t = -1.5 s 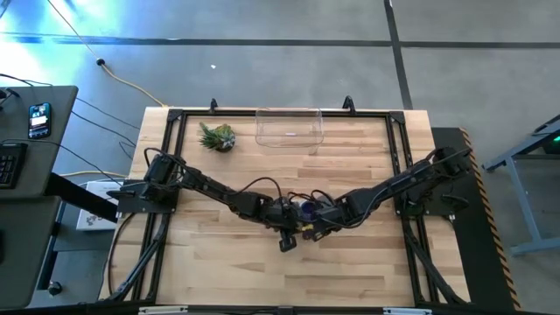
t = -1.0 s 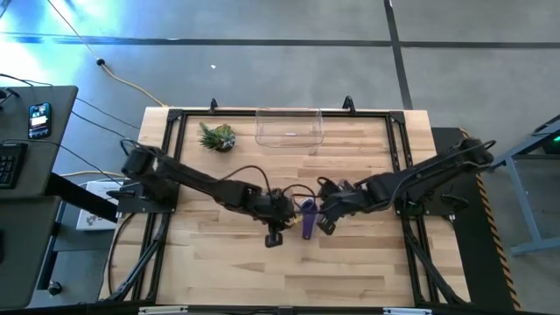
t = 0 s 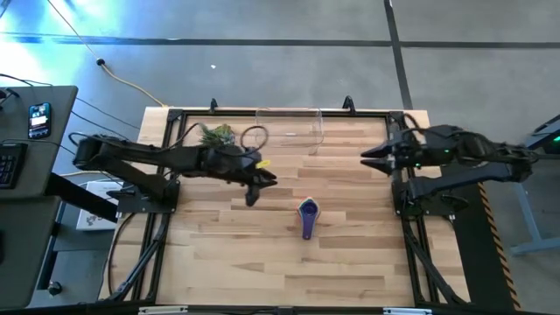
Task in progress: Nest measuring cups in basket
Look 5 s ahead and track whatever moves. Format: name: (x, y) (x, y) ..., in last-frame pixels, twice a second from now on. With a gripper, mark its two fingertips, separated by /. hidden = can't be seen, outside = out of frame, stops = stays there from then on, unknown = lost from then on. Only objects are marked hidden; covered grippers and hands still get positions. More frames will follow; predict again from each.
robot's left gripper: (278, 178)/(279, 182) (247, 174)/(247, 178) (229, 175)/(228, 179) (227, 179)/(227, 182) stops
robot's right gripper: (359, 162)/(359, 156) (359, 154)/(359, 150) (345, 140)/(347, 138) (327, 147)/(329, 145) (319, 142)/(321, 140) (319, 144)/(321, 142) (321, 146)/(324, 143) (309, 178)/(314, 176) (305, 204)/(310, 203) (306, 217)/(319, 216) (300, 226)/(323, 227)

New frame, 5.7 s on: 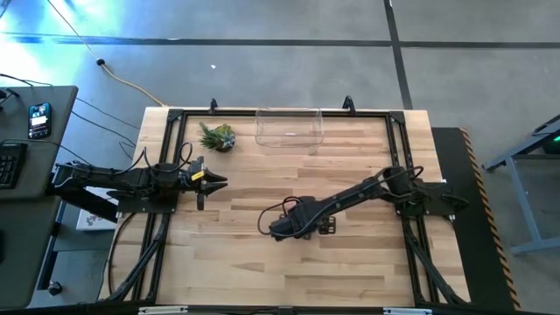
stack of nested colorful measuring cups: hidden hidden hidden (305, 210) hidden hidden hidden hidden hidden (291, 113) (290, 128)
robot's right gripper: (297, 225)/(317, 227) (299, 227)/(312, 228) (303, 229)/(311, 229) (303, 227)/(310, 227) (302, 221)/(309, 220) (300, 216)/(310, 215) (302, 213)/(308, 212) (303, 202)/(309, 199) (303, 177)/(309, 173) (299, 129)/(304, 124) (298, 138)/(301, 133)

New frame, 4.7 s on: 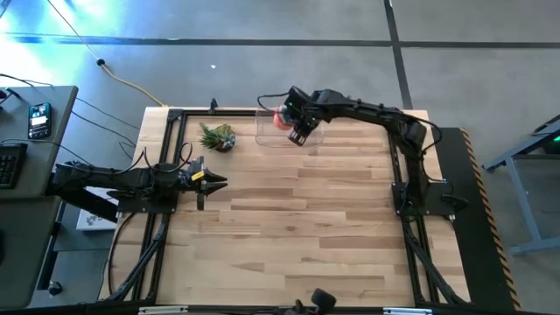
stack of nested colorful measuring cups: (290, 119) (290, 131) (291, 136) stops
robot's right gripper: (299, 130)/(302, 125) (299, 140)/(302, 135) (301, 143)/(304, 138) (300, 146)/(305, 136) (300, 143)/(306, 131) (303, 136)/(311, 124) (324, 135)/(334, 122) (356, 153)/(361, 141) (355, 164)/(359, 154) (351, 170)/(355, 158) (351, 170)/(355, 158)

